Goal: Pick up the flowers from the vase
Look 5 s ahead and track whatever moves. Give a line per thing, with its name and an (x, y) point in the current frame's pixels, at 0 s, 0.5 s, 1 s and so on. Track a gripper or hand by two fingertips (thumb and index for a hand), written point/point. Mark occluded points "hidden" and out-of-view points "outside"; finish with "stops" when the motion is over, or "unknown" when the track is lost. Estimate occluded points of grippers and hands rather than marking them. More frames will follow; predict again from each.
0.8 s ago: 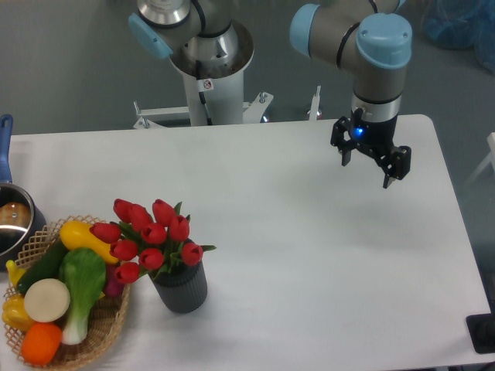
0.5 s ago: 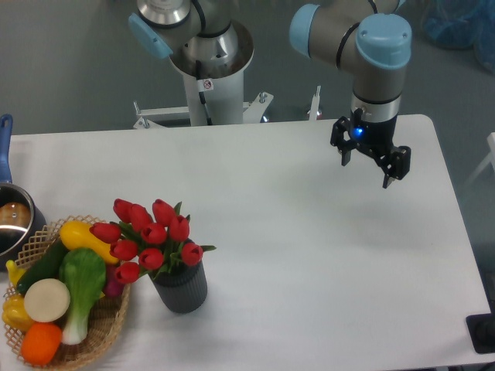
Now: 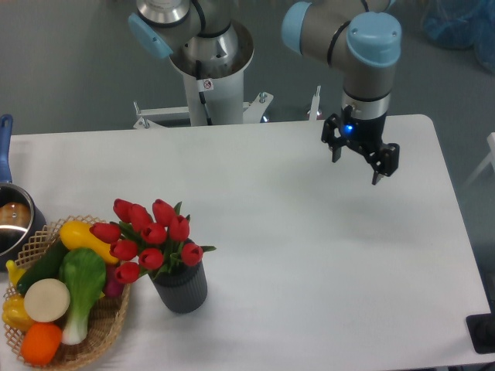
red tulip bouquet: (152, 242) (152, 242) (152, 242) (152, 242) (152, 242) (152, 242) (151, 242) (145, 247) (140, 250) (142, 243) (152, 224)
gripper: (376, 182)/(339, 162) (349, 177)/(312, 158) (306, 191)/(268, 169) (264, 208)/(228, 180) (226, 231)/(193, 198) (206, 247)/(175, 211) (196, 271)/(166, 232) (180, 273)/(153, 235) (161, 263)/(150, 245) (164, 254)/(153, 237) (173, 238)/(160, 220)

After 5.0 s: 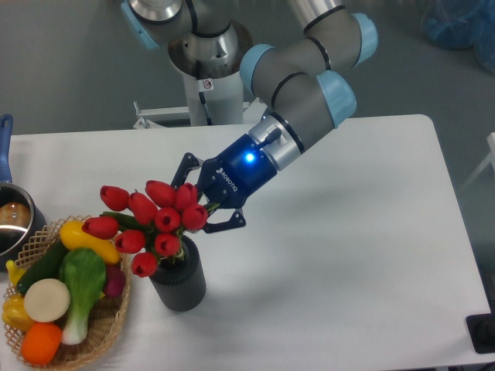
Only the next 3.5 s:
red tulip bouquet: (152, 224) (169, 202) (186, 181) (210, 163) (272, 165) (339, 183) (380, 200) (395, 206)
human hand: outside outside outside outside outside outside (193, 344)/(187, 317) (202, 325)/(193, 301)
gripper: (173, 238)/(160, 220) (182, 226)/(167, 207) (191, 210)/(176, 190) (216, 182)/(199, 161) (270, 173)/(257, 160) (353, 191)/(339, 184) (409, 204)/(390, 199) (416, 199)/(402, 195)

